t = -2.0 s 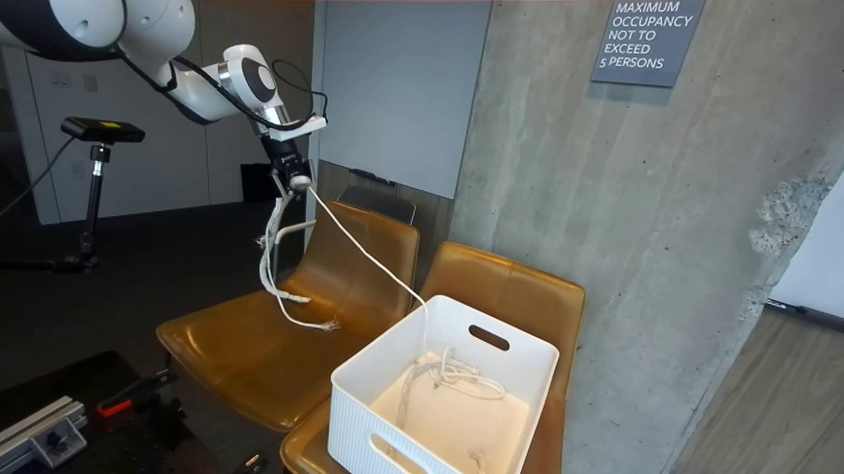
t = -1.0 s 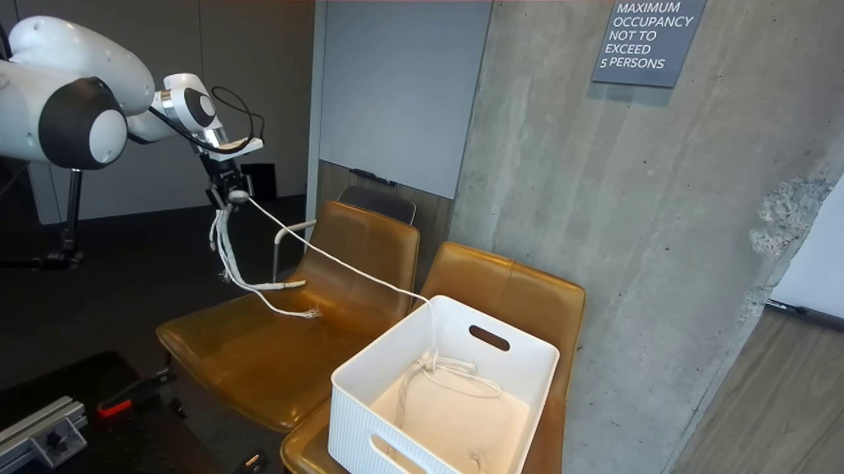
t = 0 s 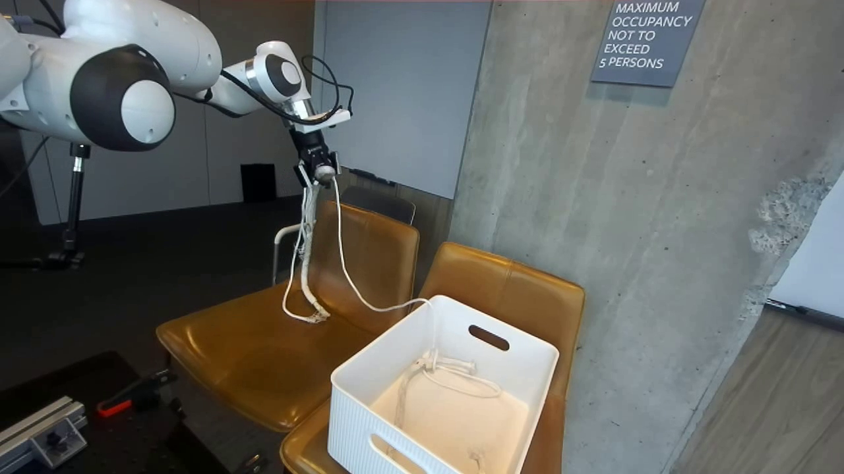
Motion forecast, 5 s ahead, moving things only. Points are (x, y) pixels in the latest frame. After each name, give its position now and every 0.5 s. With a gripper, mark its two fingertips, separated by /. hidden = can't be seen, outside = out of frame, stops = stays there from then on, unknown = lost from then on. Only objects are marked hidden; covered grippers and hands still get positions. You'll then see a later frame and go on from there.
thin white rope: (369, 292) (371, 303) (373, 316) (375, 334) (375, 340) (373, 342) (373, 342) (373, 342) (373, 340) (362, 325) (343, 311)
thick white rope: (311, 244) (308, 261) (308, 276) (304, 312) (299, 323) (293, 327) stops
black robot gripper: (315, 188)/(328, 184) (318, 212)/(332, 210) (325, 244)/(338, 242) (322, 275)/(340, 268) (342, 290)/(361, 279) (367, 303)/(387, 288) (382, 308)/(398, 295) (395, 310)/(405, 303) (398, 309)/(403, 305) (347, 288)/(353, 284) (295, 269)/(300, 265)

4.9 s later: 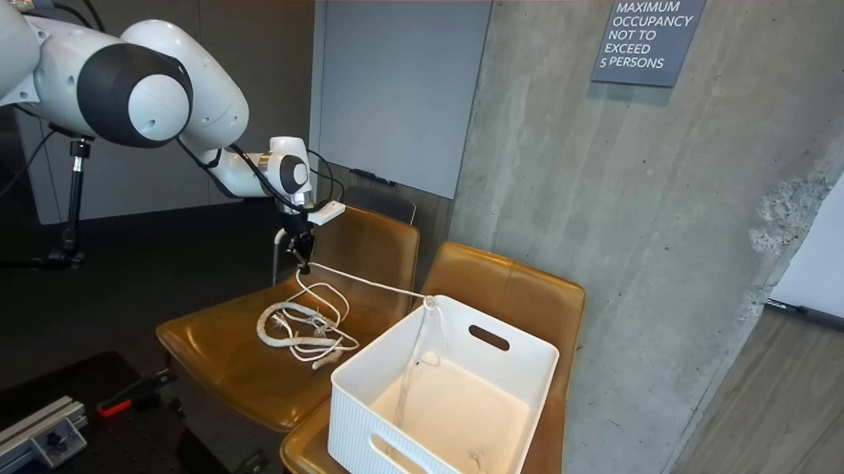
black robot gripper: (302, 274)/(307, 270) (277, 258)/(282, 254) (277, 261)/(282, 257) (295, 274)/(306, 267) (319, 290)/(337, 280) (348, 305)/(372, 292) (388, 314)/(416, 301) (411, 309)/(439, 294) (421, 311)/(448, 295) (424, 321)/(449, 302) (433, 330)/(454, 314)

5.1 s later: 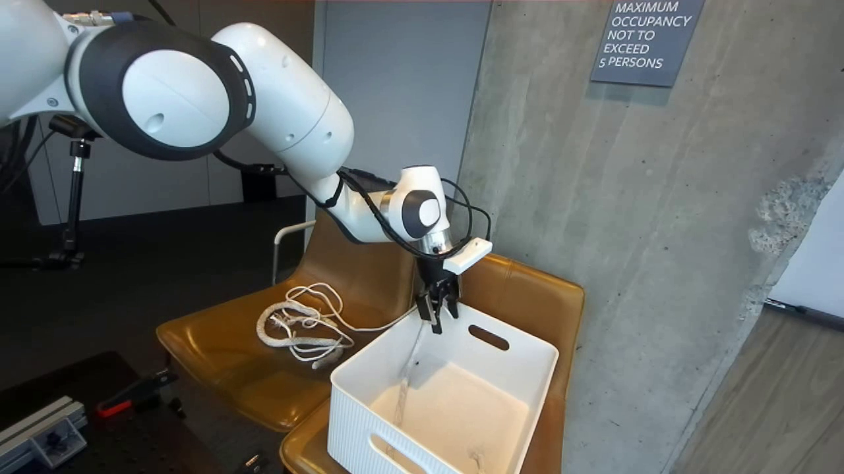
thin white rope: (338, 321) (340, 320) (340, 320) (344, 316) (336, 308) (315, 309) (313, 319) stops
black robot gripper: (437, 333)/(456, 317) (440, 337)/(448, 330) (440, 322)/(446, 318) (449, 283)/(454, 279) (393, 234)/(398, 232) (309, 230)/(314, 229) (298, 261)/(305, 259) (308, 276)/(328, 268) (320, 275)/(353, 260) (355, 277)/(385, 257) (386, 292)/(406, 266)

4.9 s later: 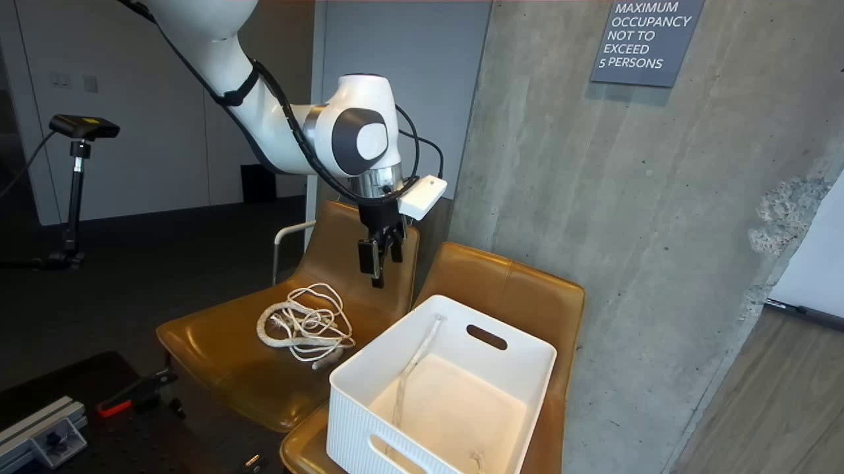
black robot gripper: (377, 287)/(398, 262) (411, 307)/(426, 276) (436, 322)/(448, 288) (452, 349)/(464, 315) (464, 395)/(475, 360) (463, 437)/(473, 401) (469, 467)/(478, 434) (479, 473)/(487, 451) (487, 473)/(493, 465) (487, 473)/(492, 473) (487, 473)/(492, 473)

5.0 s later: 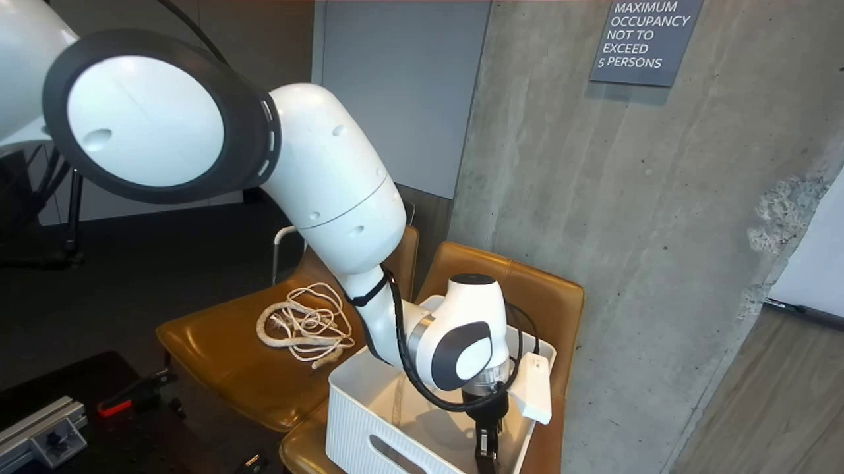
thick white rope: (419, 408) (439, 403) (451, 383) (436, 321) (397, 288) (338, 272) (302, 279) (301, 290) (311, 297) (321, 304) (327, 308)
black camera on stand: (83, 128) (83, 128) (83, 128) (83, 128) (83, 128) (76, 126) (67, 124) stops
black robot gripper: (487, 473)/(492, 473) (488, 400)/(493, 396) (476, 320)/(481, 314) (420, 232)/(424, 226) (337, 198)/(341, 193) (269, 187)/(273, 182) (257, 191)/(261, 187) (272, 212)/(277, 208) (291, 241)/(296, 237) (309, 269)/(314, 265) (279, 287)/(286, 282)

